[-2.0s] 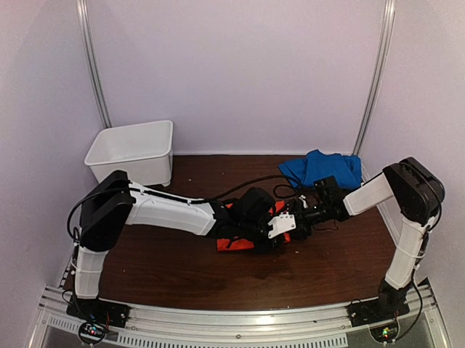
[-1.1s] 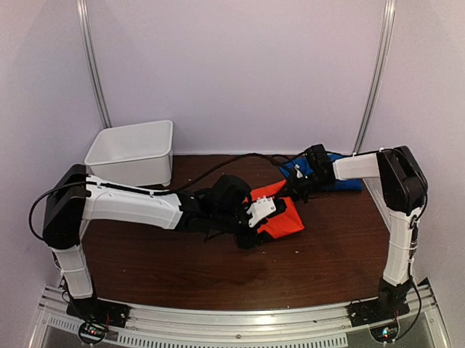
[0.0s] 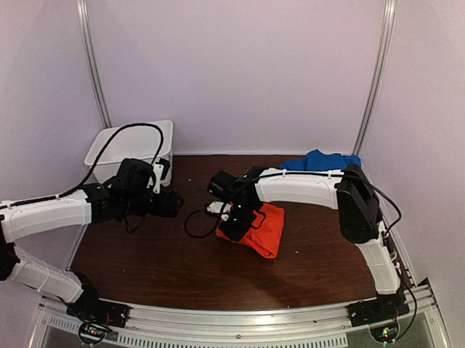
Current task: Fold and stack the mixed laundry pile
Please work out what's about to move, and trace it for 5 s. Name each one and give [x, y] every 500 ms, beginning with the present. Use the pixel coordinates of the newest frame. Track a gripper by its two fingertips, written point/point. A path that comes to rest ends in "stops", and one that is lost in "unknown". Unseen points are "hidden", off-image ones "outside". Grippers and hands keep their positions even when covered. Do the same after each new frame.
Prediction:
red folded shirt: [255, 229] [243, 233] [243, 238] [243, 244] [243, 244] [243, 244] [243, 244] [242, 241] [239, 237] [237, 233] [233, 226]
robot's left gripper: [163, 198]/[183, 201] [167, 218]/[183, 217] [213, 243]/[221, 245] [197, 216]/[206, 217] [199, 223]/[207, 222] [200, 230]/[208, 228] [204, 229]/[206, 229] [203, 221]/[204, 221] [199, 220]/[200, 220] [196, 212]/[197, 212] [189, 226]/[189, 226]
robot's right gripper: [232, 239]/[234, 237] [224, 193]/[231, 195] [257, 236]/[261, 237] [257, 220]/[263, 223] [271, 212]/[280, 215] [270, 214]/[278, 217] [272, 217]/[274, 218] [269, 202]/[270, 202] [262, 204]/[262, 205] [261, 196]/[262, 196] [253, 202]/[254, 202]

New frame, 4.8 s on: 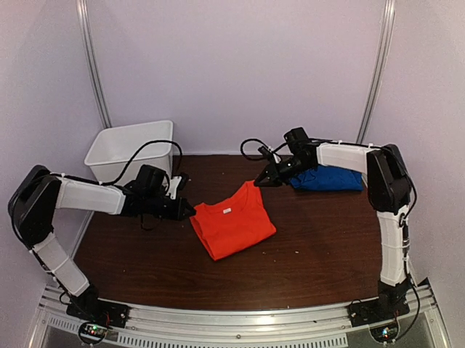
red folded shirt: [233, 223] [231, 230] [233, 236] [235, 241] [233, 239] [232, 237] [230, 235] stops
robot's left gripper: [194, 212]/[194, 212] [195, 223]/[196, 223] [204, 222]/[204, 222] [200, 220]/[200, 220] [194, 211]/[194, 211] [193, 224]/[193, 224] [186, 198]/[195, 202] [241, 231]/[245, 245] [260, 247]/[261, 259] [259, 255]/[259, 256] [261, 239]/[261, 240]
robot's right gripper: [255, 185]/[255, 186] [253, 211]/[254, 211] [268, 212]/[268, 213] [264, 213]/[264, 213] [265, 202]/[265, 202] [259, 214]/[261, 215] [268, 185]/[279, 189] [292, 211]/[301, 219] [292, 219]/[300, 230] [281, 229]/[290, 242] [259, 226]/[268, 244]

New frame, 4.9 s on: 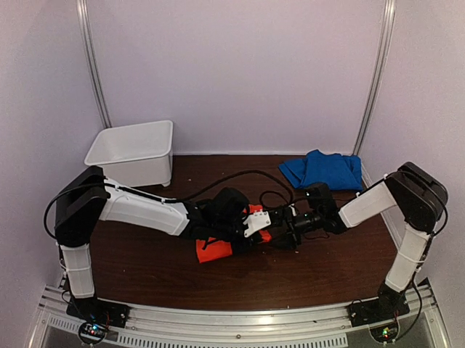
red folded shirt: [231, 233] [232, 234] [239, 214] [264, 188] [298, 173] [311, 153] [321, 156] [329, 159] [333, 162] stops
robot's left gripper: [261, 239]/[261, 240] [260, 238]/[261, 240] [251, 231]/[254, 241] [218, 217]/[236, 234] [213, 222]/[232, 239] [212, 222]/[231, 240] [217, 221]/[235, 239] [219, 218]/[238, 235] [214, 215]/[233, 230] [193, 183]/[217, 191] [162, 156]/[188, 158]
robot's right gripper: [259, 226]/[268, 244] [248, 222]/[252, 233] [243, 205]/[244, 206] [274, 172]/[275, 171] [306, 155]/[307, 154] [318, 133]/[319, 133] [333, 133]/[334, 132] [338, 148]/[339, 147] [346, 149]/[361, 147] [349, 124]/[366, 126] [330, 139]/[349, 145]

